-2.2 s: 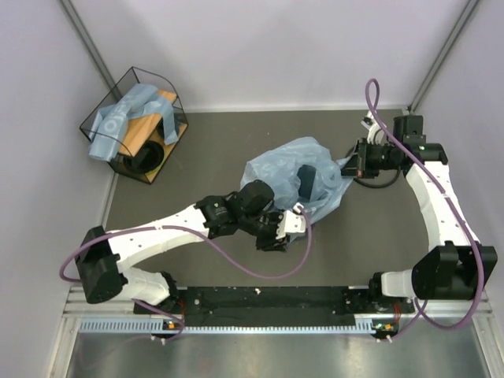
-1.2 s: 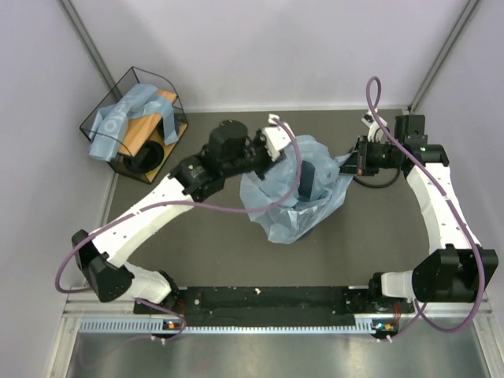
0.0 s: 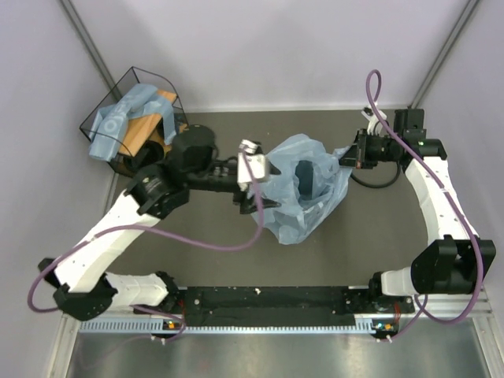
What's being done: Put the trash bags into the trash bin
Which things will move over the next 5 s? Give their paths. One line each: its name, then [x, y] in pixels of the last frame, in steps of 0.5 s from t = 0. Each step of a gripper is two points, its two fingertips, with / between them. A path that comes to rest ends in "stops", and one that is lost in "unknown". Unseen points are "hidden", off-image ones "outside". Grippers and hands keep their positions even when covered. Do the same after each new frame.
translucent blue trash bag: [296, 187] [295, 187] [295, 181] [294, 183] [291, 183] [293, 183] [292, 185] [276, 192] [264, 195] [266, 199] [267, 200]
dark round trash bin: [294, 199] [294, 199] [294, 199] [294, 199] [294, 199] [294, 199] [292, 199] [281, 201] [267, 202] stops
robot's left gripper: [281, 173]/[281, 201] [288, 188]/[288, 188] [251, 171]/[251, 171] [254, 199]/[254, 199] [251, 203]/[251, 203] [261, 205]/[261, 205] [259, 193]/[259, 193] [240, 205]/[240, 205] [226, 202]/[226, 202] [212, 217]/[215, 217] [180, 166]/[200, 172]
robot's right gripper: [336, 163]/[336, 163] [337, 163]/[337, 163] [332, 166]/[332, 166] [328, 177]/[328, 177] [326, 175]/[326, 175] [328, 177]/[328, 177] [329, 192]/[329, 192] [308, 204]/[308, 204] [306, 201]/[306, 201] [317, 213]/[320, 213] [324, 182]/[343, 172]

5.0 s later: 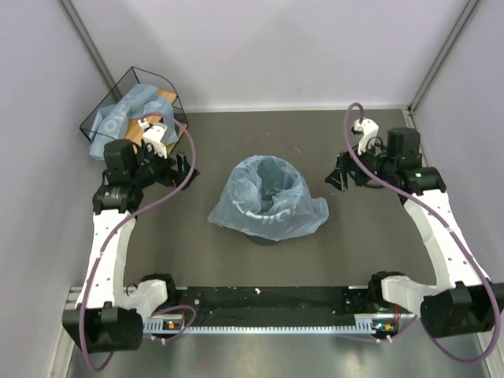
robot's left gripper: [177, 162]/[199, 171] [204, 183]/[214, 206] [230, 195]/[232, 209] [233, 214]/[233, 214] [226, 231]/[226, 231] [212, 206]/[214, 223] [231, 187]/[231, 203] [232, 211]/[232, 211] [230, 217]/[230, 220] [205, 187]/[211, 202] [198, 171]/[208, 179]
robot's right gripper: [325, 179]/[344, 167] [314, 210]/[322, 184] [304, 214]/[308, 196] [304, 207]/[304, 207] [306, 218]/[306, 218] [311, 223]/[319, 200] [303, 205]/[303, 204] [300, 204]/[300, 204] [299, 212]/[300, 209] [322, 185]/[331, 166] [273, 184]/[273, 184]

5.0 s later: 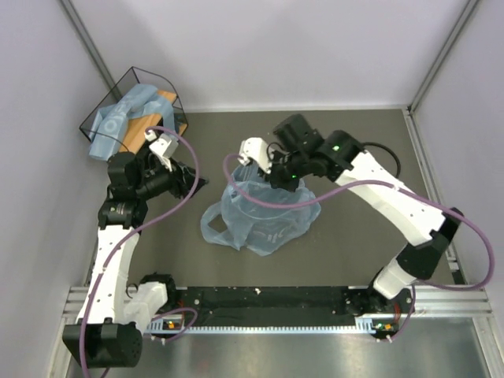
translucent blue trash bag: [263, 206] [266, 207] [273, 205] [272, 203] [272, 200] [272, 199] stops
robot's left gripper: [197, 171]/[208, 179] [194, 169]/[205, 174] [195, 169]/[206, 174] [200, 174]/[210, 179] [202, 173]/[211, 178] [208, 172]/[215, 178] [221, 180]/[225, 183] [219, 183]/[224, 186] [221, 185]/[226, 188] [221, 186]/[226, 189] [215, 176]/[225, 183]
robot's right gripper: [273, 186]/[273, 186] [278, 210]/[278, 210] [278, 223]/[278, 223] [276, 227]/[276, 227] [275, 219]/[275, 219] [271, 215]/[271, 215] [272, 216]/[272, 216] [263, 205]/[263, 205] [250, 196]/[250, 195] [236, 187]/[237, 180] [259, 145]/[265, 131]

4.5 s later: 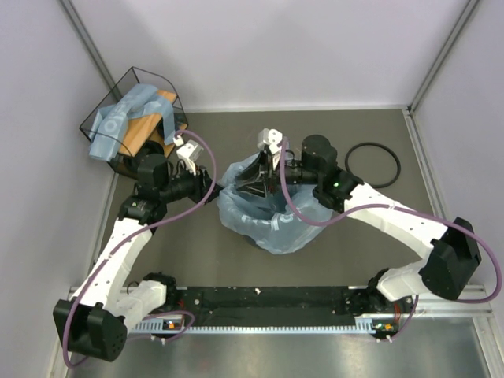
translucent blue trash bag: [275, 200] [276, 199] [273, 199] [262, 203] [258, 204] [257, 208] stops
robot's left gripper: [221, 186]/[226, 189] [213, 173]/[224, 181] [219, 164]/[227, 175] [245, 171]/[250, 182] [240, 152]/[246, 163] [238, 179]/[241, 184] [228, 168]/[238, 181] [271, 184]/[273, 196] [279, 200]/[279, 200] [272, 208]/[273, 211] [252, 178]/[255, 191]
robot's right gripper: [235, 186]/[236, 178] [269, 139]/[275, 126] [305, 182]/[309, 178] [288, 185]/[293, 180] [292, 179]/[300, 171] [282, 180]/[288, 174] [276, 176]/[287, 165] [308, 172]/[317, 170] [302, 193]/[310, 195] [301, 191]/[308, 193] [308, 149]/[316, 142]

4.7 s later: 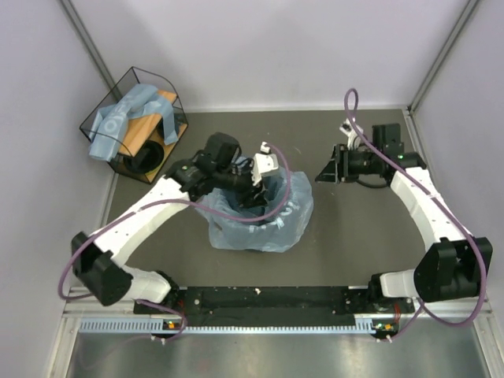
translucent blue trash bag: [257, 208] [260, 209] [262, 210] [264, 211] [268, 209] [267, 209] [269, 209] [270, 211] [272, 211] stops
dark round trash bin: [257, 209] [259, 210] [261, 211] [263, 213] [267, 213] [267, 213] [269, 213] [271, 213] stops
robot's left gripper: [267, 192]/[269, 204] [222, 171]/[229, 180] [215, 183]/[222, 189] [213, 179]/[221, 185] [225, 161]/[231, 166] [236, 160]/[240, 163] [246, 163]/[247, 164] [246, 180]/[246, 180] [216, 173]/[222, 173] [209, 160]/[217, 162] [209, 169]/[216, 171]
robot's right gripper: [315, 179]/[322, 179] [276, 151]/[283, 136] [255, 176]/[255, 158] [263, 175]/[263, 175] [270, 183]/[272, 164] [271, 175]/[272, 158] [277, 171]/[278, 169] [275, 170]/[275, 170] [281, 168]/[281, 168] [285, 186]/[287, 161] [257, 184]/[252, 164]

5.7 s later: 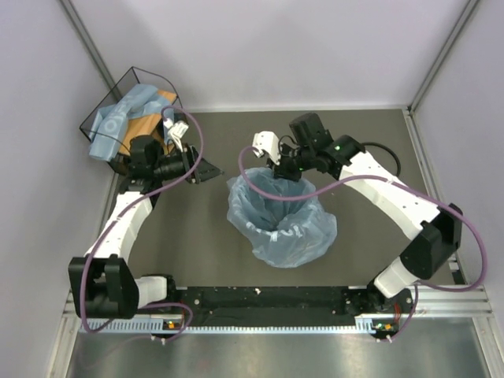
translucent blue trash bag: [281, 217] [275, 210] [278, 207] [276, 208] [275, 209] [274, 213] [271, 217] [266, 223] stops
dark round trash bin: [276, 215] [273, 209] [276, 206] [276, 207] [276, 208] [274, 211] [271, 215] [266, 222] stops
robot's left gripper: [220, 169]/[225, 171] [251, 183]/[252, 183] [235, 172]/[242, 171] [226, 159]/[233, 164] [236, 166]/[242, 171] [235, 161]/[242, 169] [254, 175]/[257, 178] [252, 173]/[257, 183] [250, 167]/[255, 177] [267, 199]/[274, 208] [271, 188]/[278, 196]
robot's right gripper: [274, 174]/[274, 174] [278, 166]/[278, 166] [295, 175]/[301, 168] [288, 174]/[298, 153] [271, 163]/[272, 154] [276, 171]/[276, 171] [277, 180]/[285, 160] [289, 173]/[298, 158] [287, 175]/[291, 167] [281, 183]/[284, 176] [280, 182]/[287, 170]

